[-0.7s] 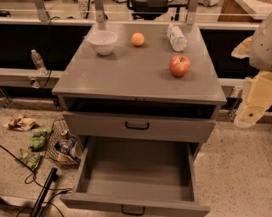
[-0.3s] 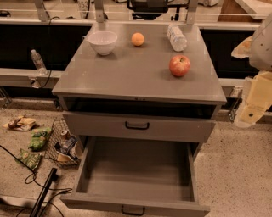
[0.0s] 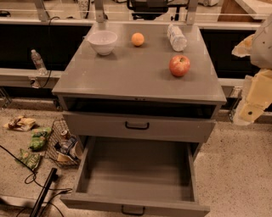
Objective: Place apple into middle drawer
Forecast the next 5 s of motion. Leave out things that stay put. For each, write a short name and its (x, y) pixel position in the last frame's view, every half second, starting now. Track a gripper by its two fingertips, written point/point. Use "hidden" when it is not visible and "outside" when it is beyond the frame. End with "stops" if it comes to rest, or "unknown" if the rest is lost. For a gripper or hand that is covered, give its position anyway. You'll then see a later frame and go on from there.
red apple: (179, 66) (179, 66) (179, 66) (179, 66) (179, 66) (179, 66) (179, 66) (179, 66) (178, 66) (176, 65) (168, 62)
robot gripper: (240, 122)/(233, 52) (231, 101)/(241, 47) (219, 88)/(239, 45) (210, 82)/(234, 46) (197, 80)/(222, 46) (180, 78)/(206, 46) (168, 75)/(192, 49) (166, 75)/(187, 50) (166, 74)/(179, 55) (165, 72)/(173, 57) (158, 70)/(167, 53)

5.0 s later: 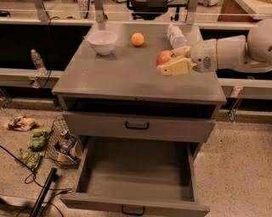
red apple: (168, 62) (167, 64) (163, 83) (156, 111) (150, 136) (149, 142) (147, 142) (149, 158) (149, 167) (148, 173) (146, 178)
robot gripper: (158, 70)/(167, 53) (155, 71)/(164, 53) (149, 91)/(160, 72) (142, 119)/(154, 99) (137, 147)/(147, 124) (137, 152)/(146, 131) (135, 152)/(145, 131) (138, 167)/(147, 148) (139, 175)/(146, 157) (139, 180)/(146, 164) (137, 185)/(144, 169)

